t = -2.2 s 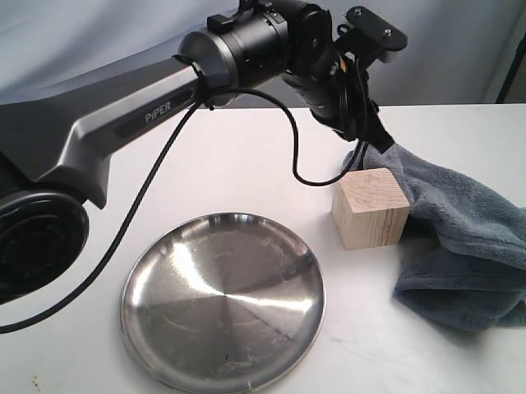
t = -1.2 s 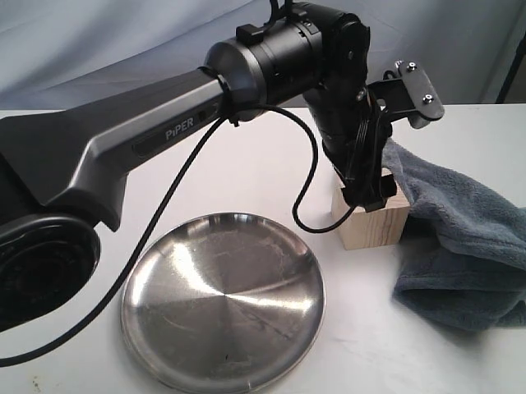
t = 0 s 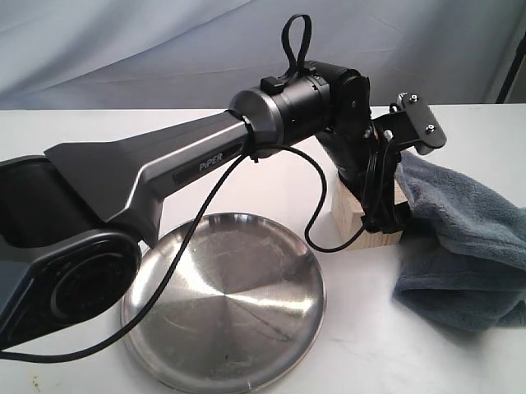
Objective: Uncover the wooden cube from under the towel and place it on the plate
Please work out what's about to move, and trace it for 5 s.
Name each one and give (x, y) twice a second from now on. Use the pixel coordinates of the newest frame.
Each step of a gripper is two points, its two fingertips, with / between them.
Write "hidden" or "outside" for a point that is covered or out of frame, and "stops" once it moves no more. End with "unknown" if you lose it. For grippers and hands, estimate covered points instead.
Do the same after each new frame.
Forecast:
wooden cube: (371, 209) (371, 209) (371, 209) (372, 210) (372, 212) (373, 213) (369, 208) (357, 192) (336, 167) (312, 143) (310, 120)
robot's left gripper: (374, 170)/(400, 231) (358, 182)/(384, 239) (363, 188)/(387, 246) (361, 197)/(384, 255) (361, 198)/(384, 255) (362, 201)/(382, 250) (359, 199)/(378, 249) (349, 175)/(368, 223) (323, 156)/(351, 198) (294, 136)/(325, 174) (289, 111)/(323, 148)

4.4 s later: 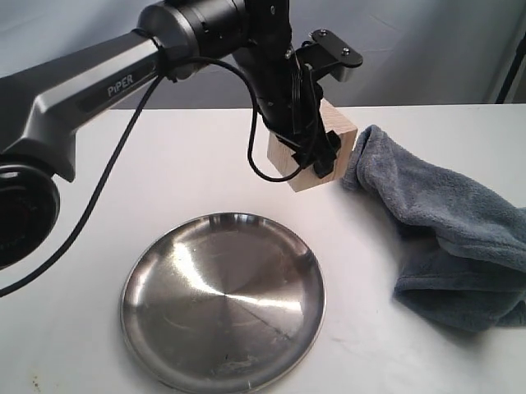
wooden cube: (312, 146) (310, 123) (310, 101) (276, 131) (237, 190) (220, 245) (214, 278) (214, 282) stops
robot's left gripper: (297, 135)/(329, 173) (288, 114)/(321, 151) (292, 96)/(329, 130) (262, 120)/(291, 161) (223, 168)/(251, 219) (217, 235)/(242, 291) (208, 271)/(228, 329) (208, 269)/(232, 324) (205, 262)/(235, 327) (206, 214)/(241, 281) (174, 146)/(234, 197)

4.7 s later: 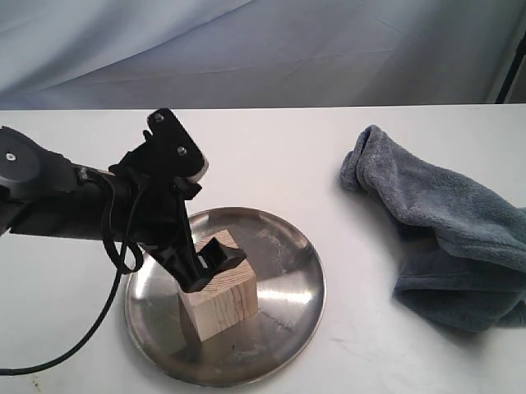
robot's left gripper: (203, 193)/(244, 259) (152, 120)/(215, 157) (176, 129)/(177, 130) (198, 231)/(198, 232) (80, 243)/(80, 244) (12, 216)/(13, 216) outside outside outside stops

